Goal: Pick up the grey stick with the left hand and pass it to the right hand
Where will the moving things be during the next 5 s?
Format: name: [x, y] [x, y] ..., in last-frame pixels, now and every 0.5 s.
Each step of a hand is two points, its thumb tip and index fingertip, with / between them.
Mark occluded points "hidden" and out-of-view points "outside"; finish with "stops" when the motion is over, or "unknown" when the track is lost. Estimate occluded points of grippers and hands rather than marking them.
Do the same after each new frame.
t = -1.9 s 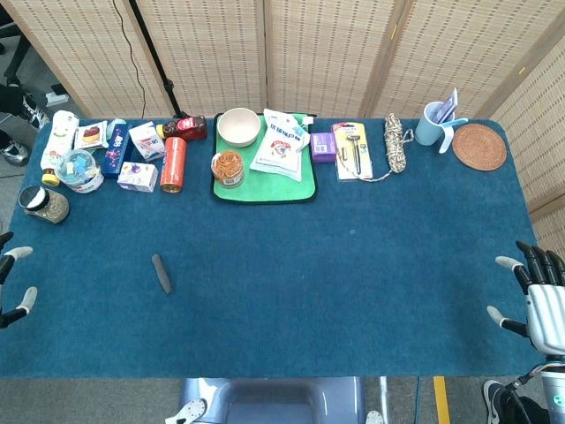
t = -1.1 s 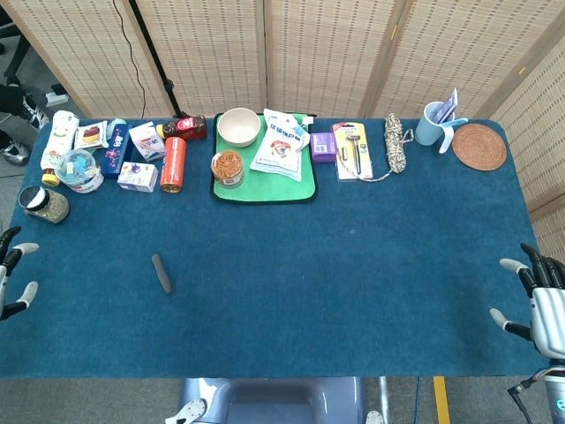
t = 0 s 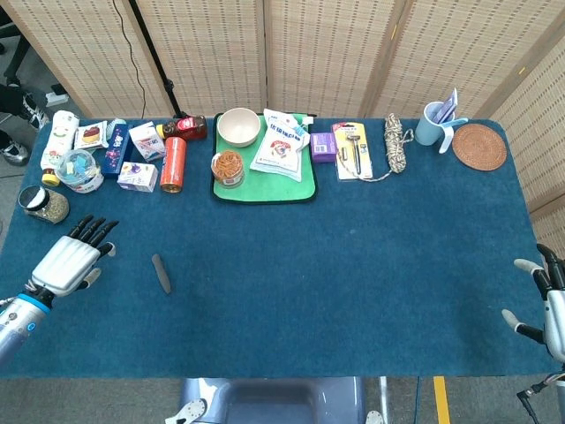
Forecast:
left robot hand: [99, 270]/[112, 254] [126, 266]/[140, 253] [142, 265]/[155, 253] [149, 267]/[162, 254] [150, 267]/[161, 257] [150, 268]/[159, 259] [147, 269]/[154, 262] [152, 269]/[159, 261] [151, 267]/[157, 260] [150, 265]/[155, 258] [150, 258]/[154, 251]
right robot hand: [504, 311]/[516, 262] [506, 313]/[518, 263] [509, 314]/[522, 264] [517, 317]/[531, 268] [519, 319]/[534, 269] [518, 320]/[533, 270] [516, 321]/[531, 271] [518, 322]/[533, 272] [515, 321]/[529, 273] [510, 319]/[522, 273] [491, 311]/[499, 270]

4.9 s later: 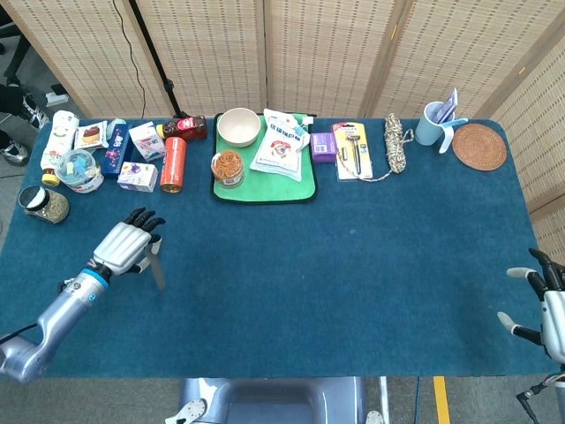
grey putty stick: [156, 269] [162, 258] [177, 249] [202, 245] [227, 246] [244, 239] [261, 236] [275, 232] [288, 229] [298, 230] [305, 230]
left robot hand: [149, 261]/[154, 254] [153, 249]/[158, 241] [166, 239]/[171, 231] [191, 235]/[195, 227] [214, 236]/[219, 228] [230, 230]/[235, 222] [248, 227]/[252, 220] [262, 224]/[265, 216] [274, 222]/[276, 213] [283, 222]/[286, 214] [290, 223]/[292, 214]
right robot hand: [499, 314]/[508, 272] [459, 301]/[461, 262] [424, 291]/[421, 253] [401, 282]/[397, 248] [382, 275]/[380, 241] [362, 272]/[361, 239] [348, 268]/[349, 236] [335, 262]/[337, 231] [323, 257]/[326, 225] [317, 255]/[321, 222] [315, 252]/[320, 216]

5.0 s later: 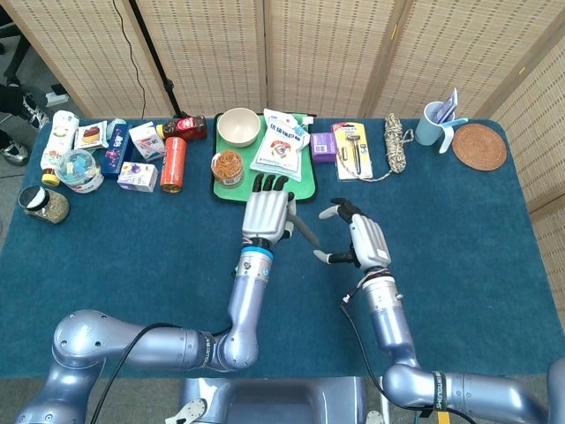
grey putty stick: [305, 230] [305, 228] [309, 230] [309, 230] [311, 227] stops
left robot hand: [290, 223]/[292, 214] [290, 221]/[292, 213] [294, 223]/[296, 215] [292, 225]/[294, 216] [293, 227]/[295, 218] [295, 228]/[297, 219] stops
right robot hand: [315, 252]/[320, 216] [310, 254]/[326, 193] [308, 246]/[328, 187] [313, 242]/[328, 191] [315, 237]/[325, 205] [318, 233]/[327, 211] [320, 231]/[328, 216] [320, 230]/[326, 219] [319, 231]/[326, 223] [319, 234]/[327, 228] [322, 236]/[331, 231]

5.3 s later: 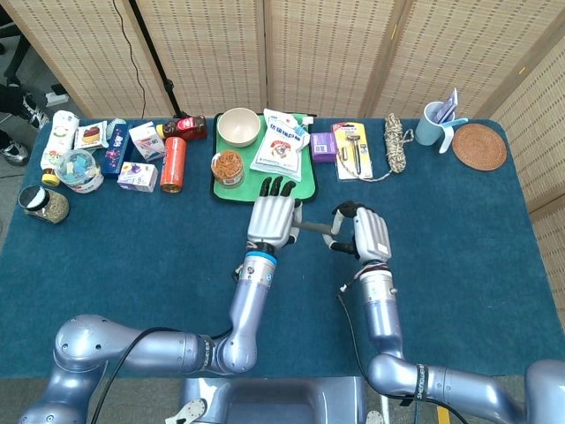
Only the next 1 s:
grey putty stick: [313, 227] [315, 220] [321, 212]
left robot hand: [295, 229]/[298, 221] [279, 218]/[282, 211] [265, 211]/[268, 203]
right robot hand: [326, 235]/[335, 232] [341, 232]/[350, 230] [361, 227]/[369, 228]

